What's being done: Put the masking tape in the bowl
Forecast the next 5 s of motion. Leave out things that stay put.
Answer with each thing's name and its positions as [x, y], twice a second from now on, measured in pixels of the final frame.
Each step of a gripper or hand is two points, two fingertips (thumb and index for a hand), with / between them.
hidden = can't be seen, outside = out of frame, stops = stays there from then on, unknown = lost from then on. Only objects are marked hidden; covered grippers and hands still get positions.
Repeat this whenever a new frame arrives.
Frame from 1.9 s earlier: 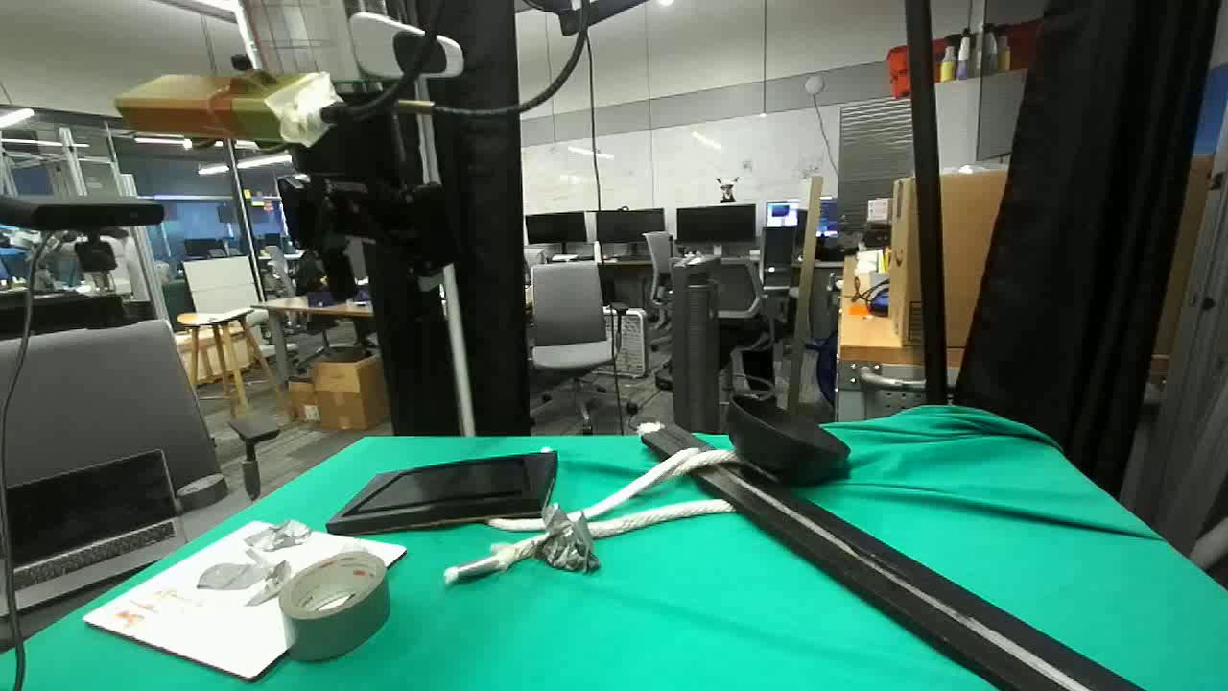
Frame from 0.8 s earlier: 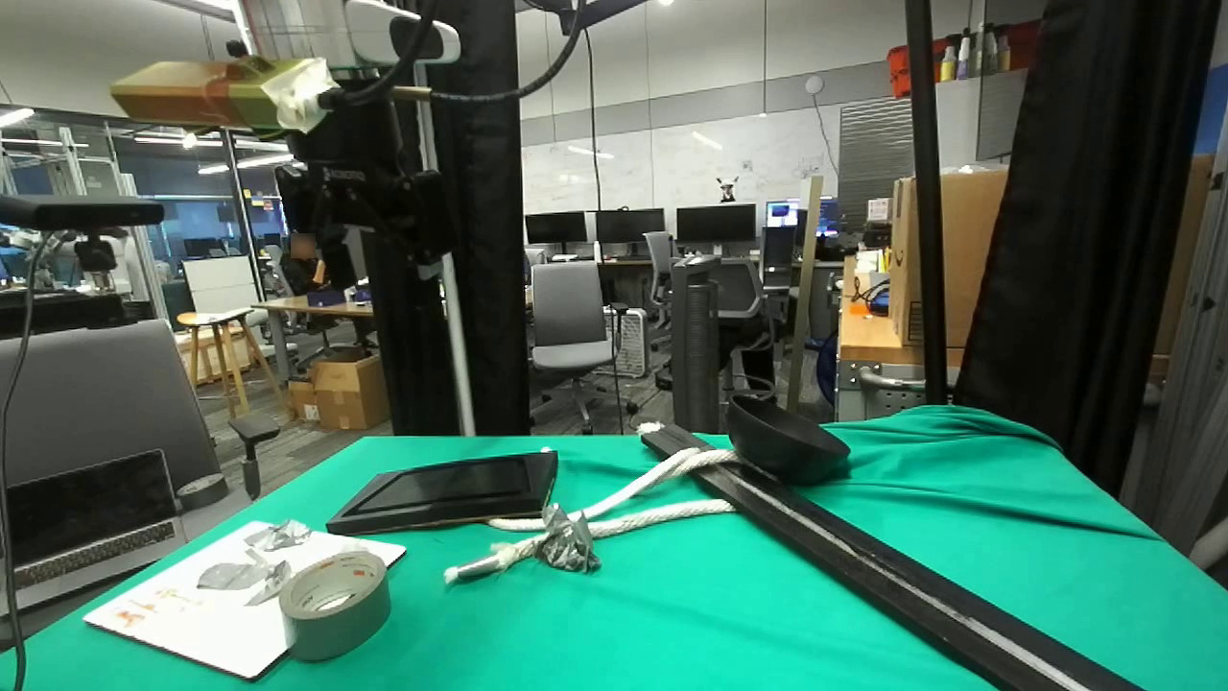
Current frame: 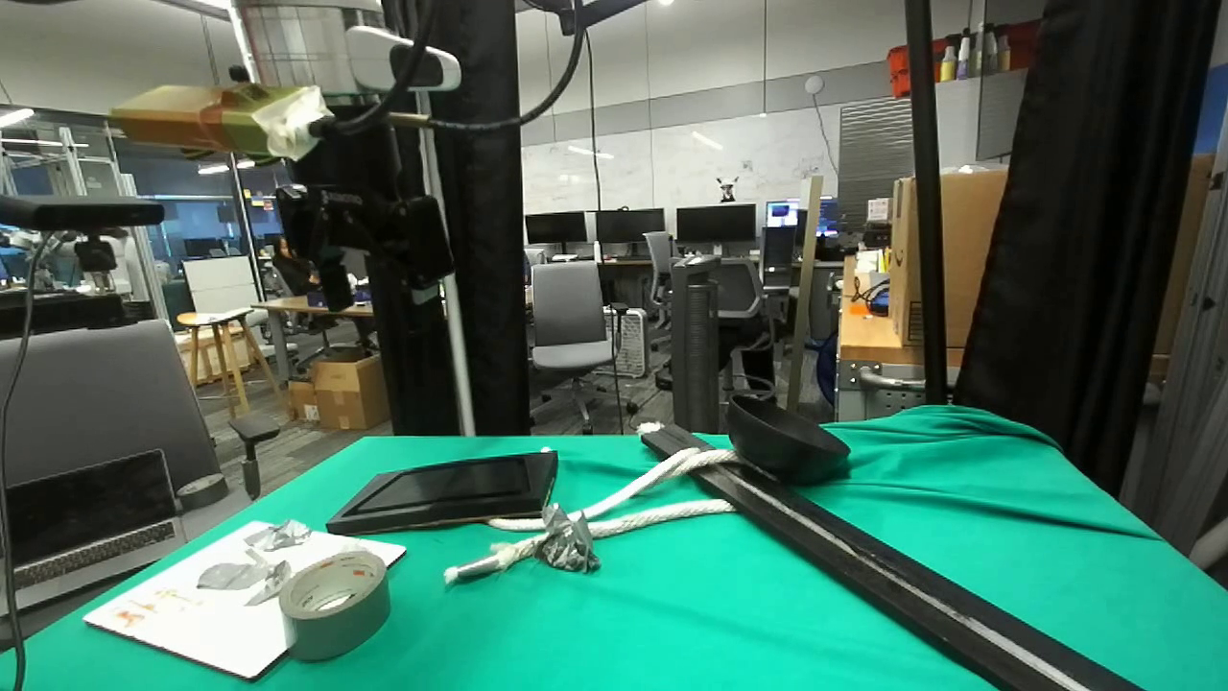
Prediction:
gripper: [421, 326]/[346, 308] [345, 391]/[290, 359] [308, 433]/[275, 390] [335, 499]/[306, 451] [322, 565]/[297, 513] [330, 598]/[308, 542] [367, 610]/[343, 555] [394, 626]/[366, 571] [386, 628]/[358, 574] [378, 642]/[350, 588] [364, 646]/[352, 622]

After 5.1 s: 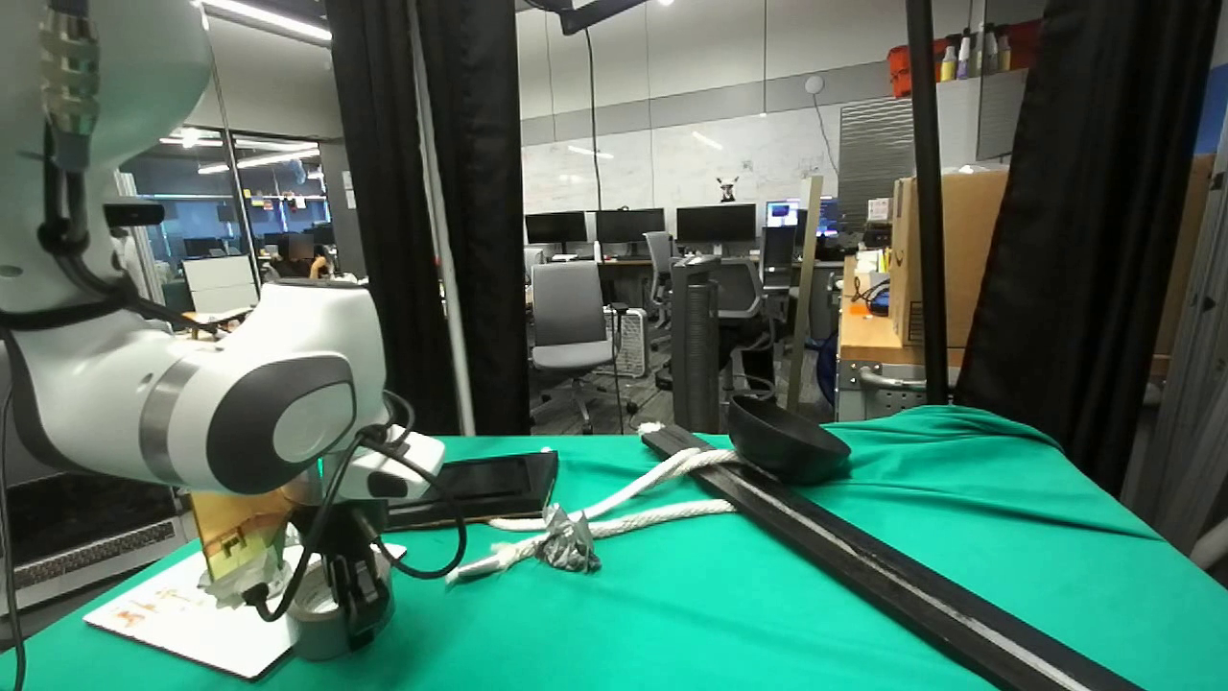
gray tape roll: [340, 605] [340, 582] [338, 472] [411, 325] [505, 231] [598, 206] [691, 220] [734, 262] [750, 309] [771, 340] [778, 360]
human hand: outside outside outside outside outside [6, 365]/[54, 359] [22, 404]/[75, 408] [24, 457]/[81, 465] [30, 498]/[82, 506] [26, 526]/[79, 532] [23, 535]/[85, 539]
gripper: [362, 642]/[354, 627] [359, 615]/[354, 607] [361, 504]/[356, 498] [441, 342]/[434, 338] [538, 235]/[531, 232] [631, 214]/[623, 213] [727, 220]/[718, 219] [770, 275]/[762, 272] [783, 326]/[775, 323] [801, 358]/[793, 355] [811, 379]/[803, 376]

